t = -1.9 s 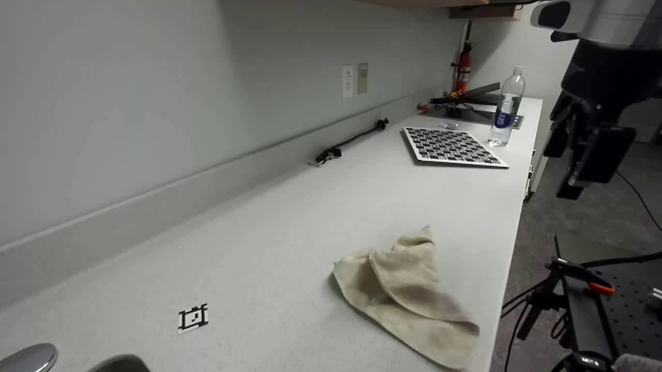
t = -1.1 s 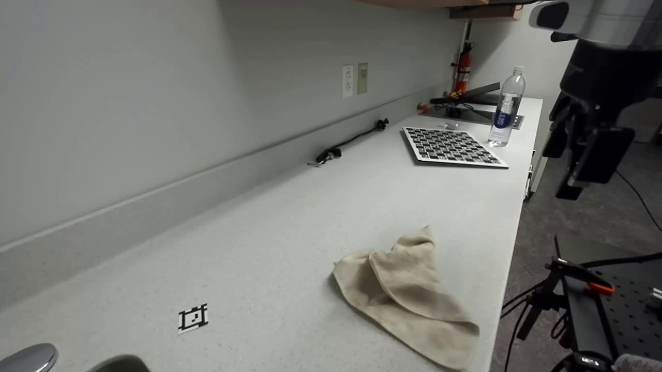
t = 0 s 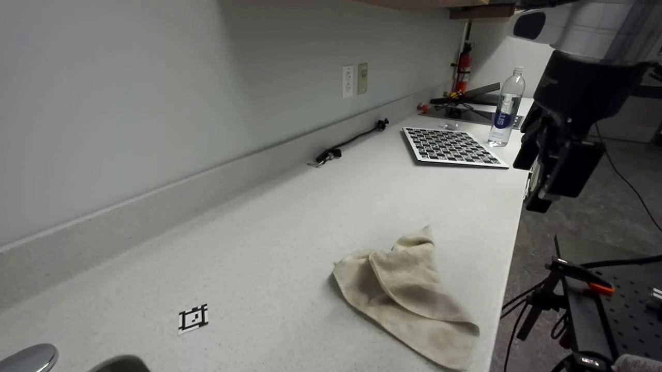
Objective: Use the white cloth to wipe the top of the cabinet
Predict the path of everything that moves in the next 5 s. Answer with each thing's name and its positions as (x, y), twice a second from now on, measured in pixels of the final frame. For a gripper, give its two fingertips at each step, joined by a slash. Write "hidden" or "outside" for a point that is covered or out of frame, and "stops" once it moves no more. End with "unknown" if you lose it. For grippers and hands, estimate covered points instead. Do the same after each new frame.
off-white cloth: (409, 296) (409, 296) (409, 296) (409, 296) (409, 296) (409, 296) (409, 296) (399, 296) (393, 295) (393, 291) (394, 287)
gripper: (522, 168)/(534, 207) (485, 193)/(494, 232) (467, 237)/(476, 282) (466, 247)/(475, 294) (469, 261)/(478, 308) (460, 283)/(468, 336) (447, 301)/(448, 353) (437, 313)/(434, 360) (429, 329)/(426, 345) (415, 326)/(414, 330) (412, 292)/(411, 295)

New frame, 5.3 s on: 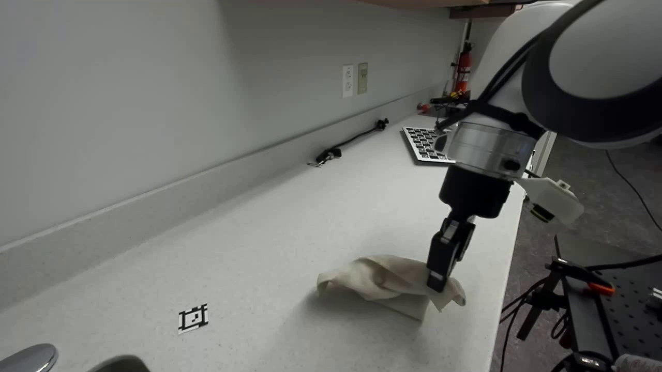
off-white cloth: (394, 284) (400, 265) (399, 260) (399, 260) (399, 260) (399, 260) (399, 263) (399, 265) (400, 261) (408, 253) (423, 245)
gripper: (436, 288)/(434, 290) (443, 272)/(440, 275) (457, 252)/(436, 265) (461, 230)/(433, 251) (450, 218)/(424, 243) (428, 219)/(414, 235) (405, 244)/(405, 245) (401, 269)/(400, 269) (398, 270)/(397, 270) (402, 263)/(401, 264) (420, 255)/(419, 256)

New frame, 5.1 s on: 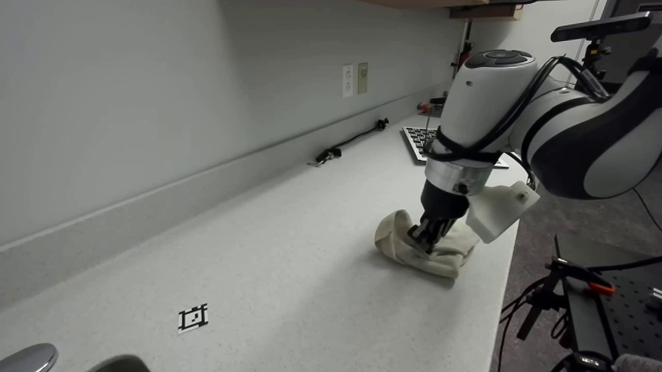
off-white cloth: (425, 244) (425, 248) (390, 268) (401, 264) (412, 261) (425, 258) (443, 255) stops
gripper: (424, 254)/(423, 254) (424, 256)/(424, 256) (370, 280)/(369, 281) (348, 299)/(348, 300) (371, 281)/(371, 281) (406, 269)/(405, 269) (415, 256)/(415, 256) (419, 243)/(419, 243) (452, 254)/(452, 254) (468, 242)/(468, 242) (471, 240)/(471, 240)

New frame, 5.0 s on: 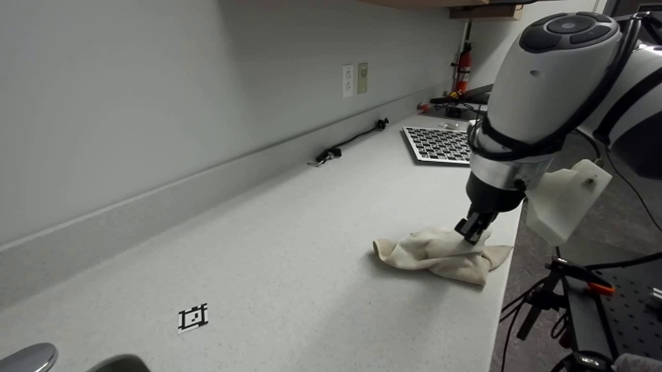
off-white cloth: (443, 255) (441, 256) (421, 257) (382, 279) (343, 301) (331, 302) (373, 264) (391, 251) (357, 280) (316, 341) (318, 330)
gripper: (471, 240)/(471, 240) (455, 256)/(455, 256) (434, 257)/(434, 258) (384, 289)/(384, 289) (338, 324)/(338, 324) (346, 293)/(346, 293) (386, 259)/(385, 259) (404, 250)/(404, 250) (376, 272)/(376, 272) (334, 338)/(334, 338) (327, 337)/(326, 337)

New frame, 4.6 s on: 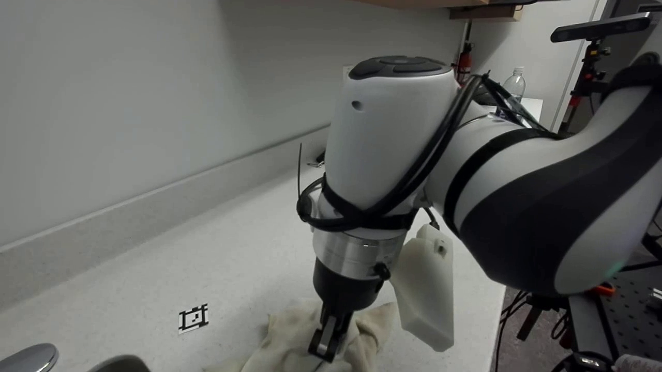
off-white cloth: (308, 354) (321, 323) (337, 298) (359, 281) (373, 270) (365, 276) (356, 281) (358, 280) (369, 278) (337, 331) (327, 352)
gripper: (328, 346)/(328, 346) (330, 328)/(329, 328) (370, 279)/(370, 279) (397, 263)/(397, 263) (382, 276)/(382, 276) (352, 316)/(352, 317) (350, 309)/(350, 310) (381, 271)/(381, 272) (387, 271)/(387, 271) (357, 332)/(356, 332) (350, 337)/(350, 338)

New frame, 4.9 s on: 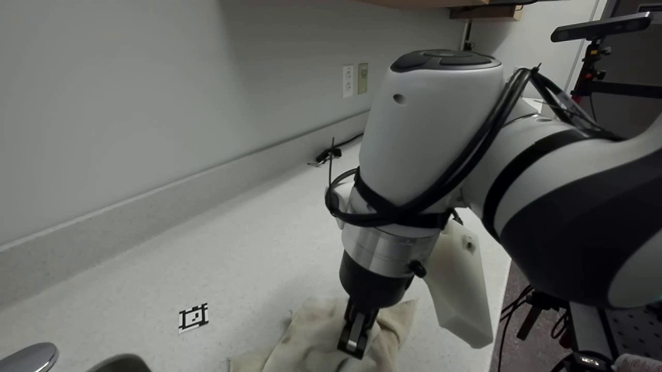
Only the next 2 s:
gripper: (350, 342)/(350, 343) (369, 294)/(368, 294) (401, 253)/(401, 269) (424, 205)/(429, 248) (432, 188)/(440, 237)

